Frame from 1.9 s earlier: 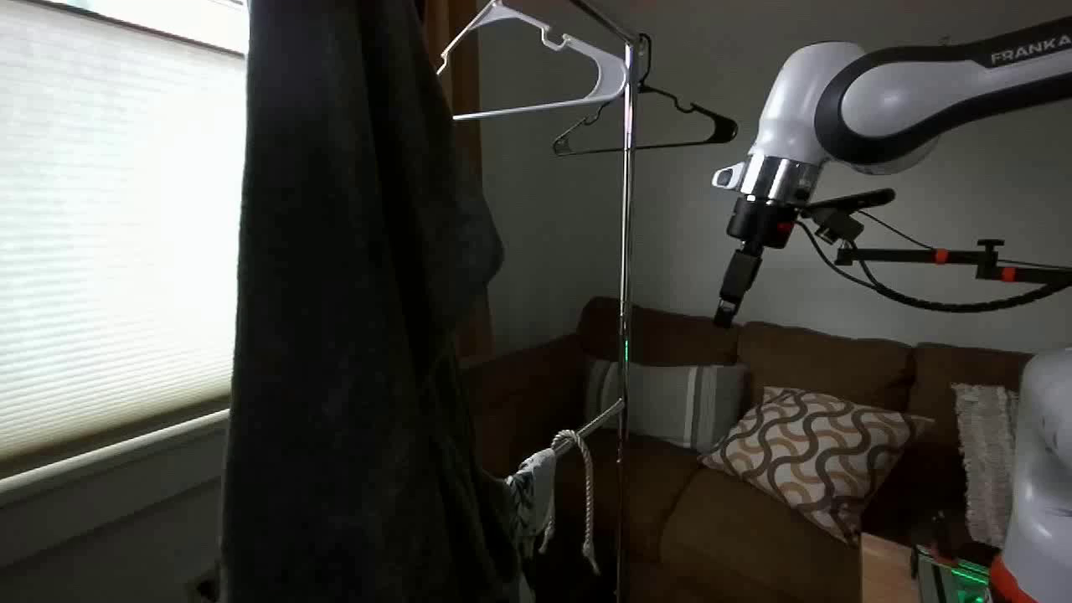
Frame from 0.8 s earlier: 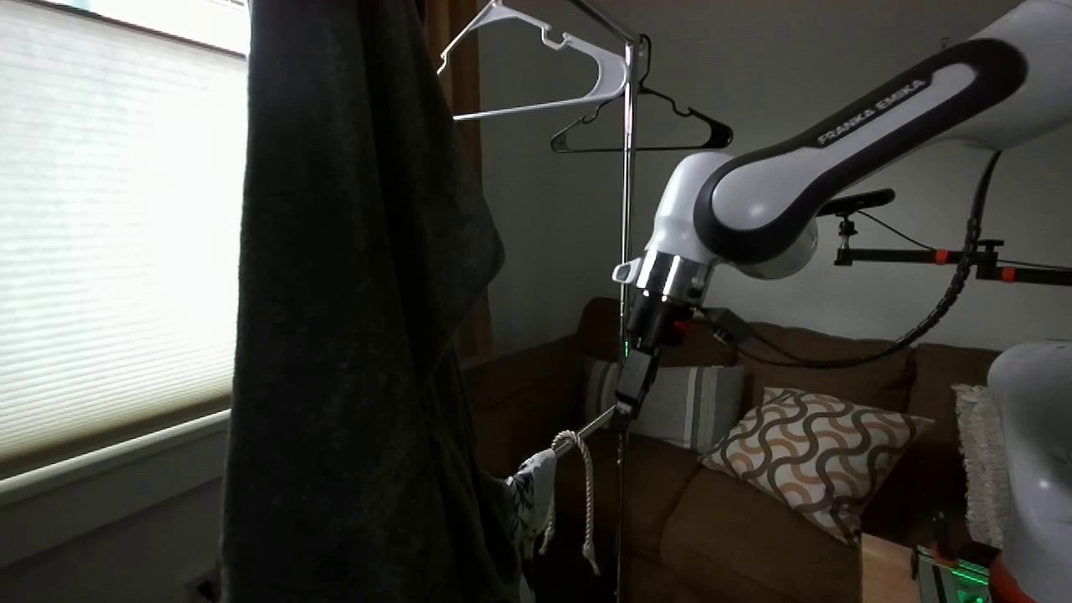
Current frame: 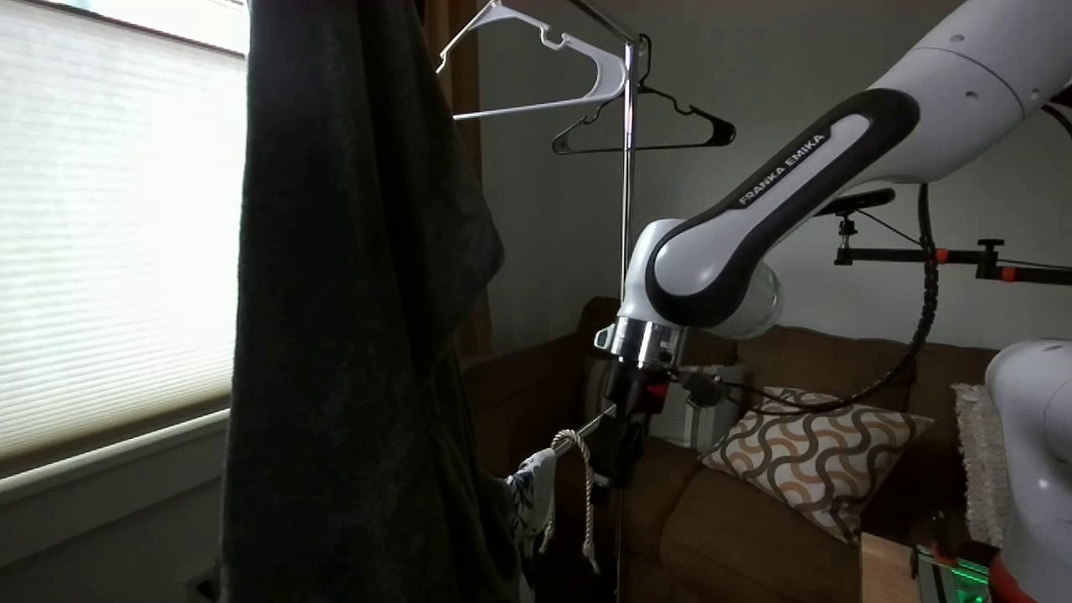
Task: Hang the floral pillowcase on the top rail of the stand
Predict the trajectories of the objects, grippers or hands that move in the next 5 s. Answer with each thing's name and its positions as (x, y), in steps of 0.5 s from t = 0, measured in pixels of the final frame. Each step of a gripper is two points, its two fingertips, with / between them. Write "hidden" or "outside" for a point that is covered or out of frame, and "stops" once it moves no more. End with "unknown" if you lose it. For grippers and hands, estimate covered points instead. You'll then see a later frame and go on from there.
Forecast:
gripper: (620, 484)/(599, 500) (630, 599)/outside outside outside outside outside outside outside outside outside outside

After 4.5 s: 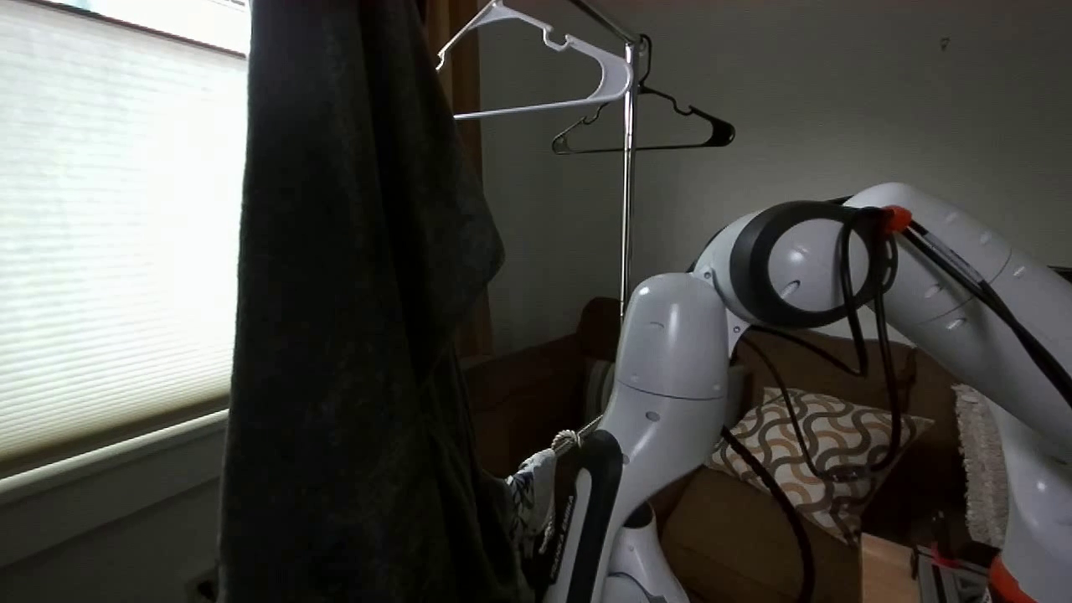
floral pillowcase: (529, 516) (529, 516) (529, 516) (529, 516) (529, 516) (535, 517) (553, 500) (567, 460) (590, 395) (607, 368) (657, 319)
gripper: outside outside outside outside (545, 582)/(545, 583) (537, 523)/(536, 523) (570, 390)/(569, 390) (589, 339)/(588, 338) (628, 253)/(627, 253) (646, 222)/(645, 222) (700, 139)/(699, 138)

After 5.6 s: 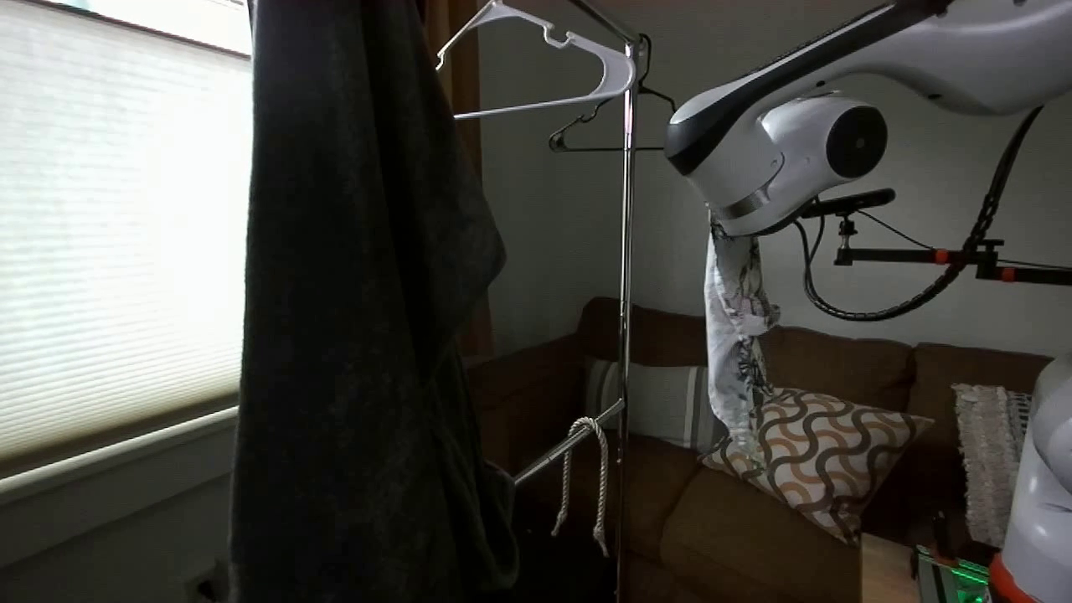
floral pillowcase: (735, 332) (705, 330) (802, 309) (792, 287) (764, 264) (745, 215) (726, 161) (734, 154) (705, 151) (676, 178) (668, 201)
gripper: (719, 130)/(718, 129) (739, 135)/(737, 134) (800, 103)/(799, 103) (807, 57)/(806, 57) (805, 57)/(803, 57) outside outside outside outside (663, 33)/(663, 34) (690, 47)/(689, 48)

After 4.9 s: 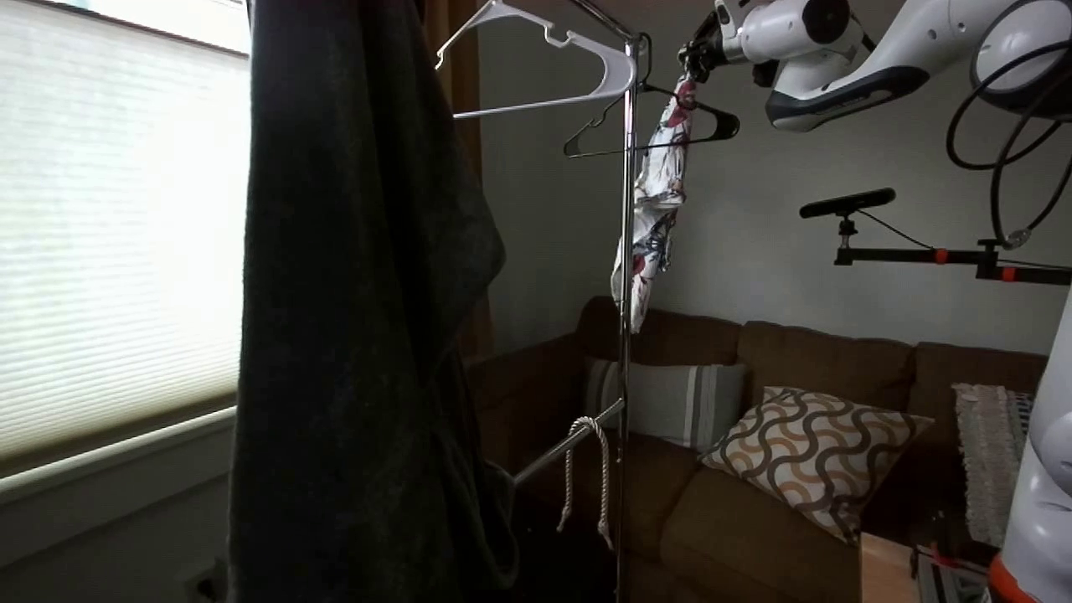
floral pillowcase: (655, 201) (705, 201) (681, 192) (652, 183) (641, 177) (634, 172) (663, 171) (667, 166) (628, 147) (594, 135) (584, 125)
black plastic hanger: (650, 117) (642, 117) (645, 117) (649, 117) (640, 117) (627, 117) (633, 117) (642, 116) (647, 104) (615, 113) (607, 110)
gripper: (684, 53)/(683, 54) (683, 47)/(682, 48) (677, 29)/(677, 30) (660, 32)/(660, 33) outside (637, 7)/(636, 8) (658, 15)/(658, 17) outside outside outside outside

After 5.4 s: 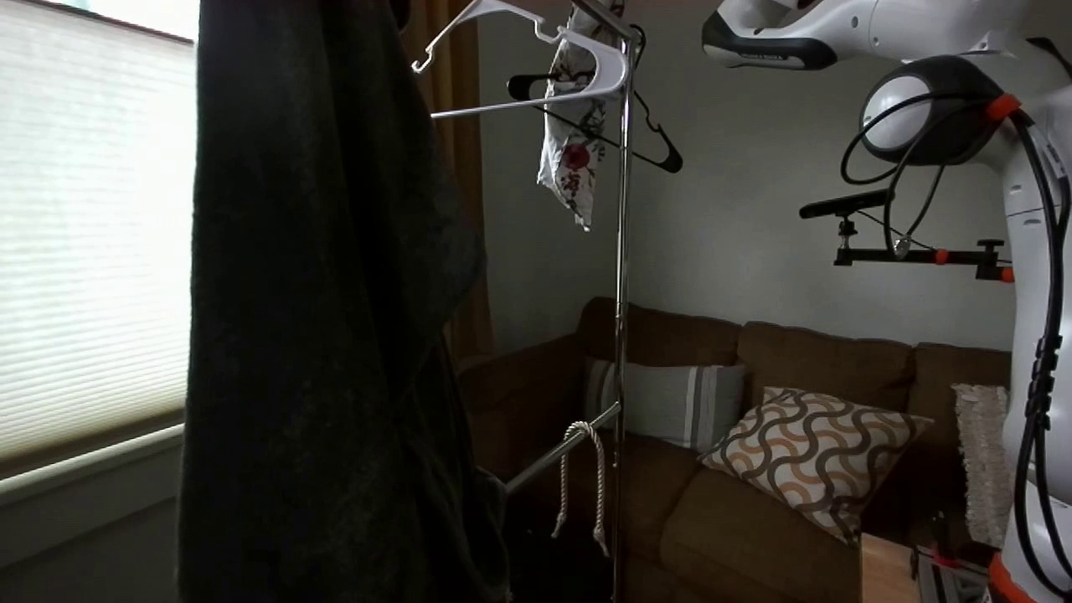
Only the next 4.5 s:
floral pillowcase: (578, 117) (576, 112) (576, 127) (575, 138) (572, 145) (553, 122) (540, 101) (541, 91) (546, 90) (551, 88)
black plastic hanger: (601, 107) (604, 109) (623, 112) (633, 112) (640, 113) (621, 111) (602, 101) (601, 148) (616, 262) (630, 377)
gripper: outside outside outside outside outside (589, 66)/(589, 67) (569, 100)/(569, 101) (567, 115)/(568, 116) (564, 129)/(564, 130) (555, 157)/(556, 158)

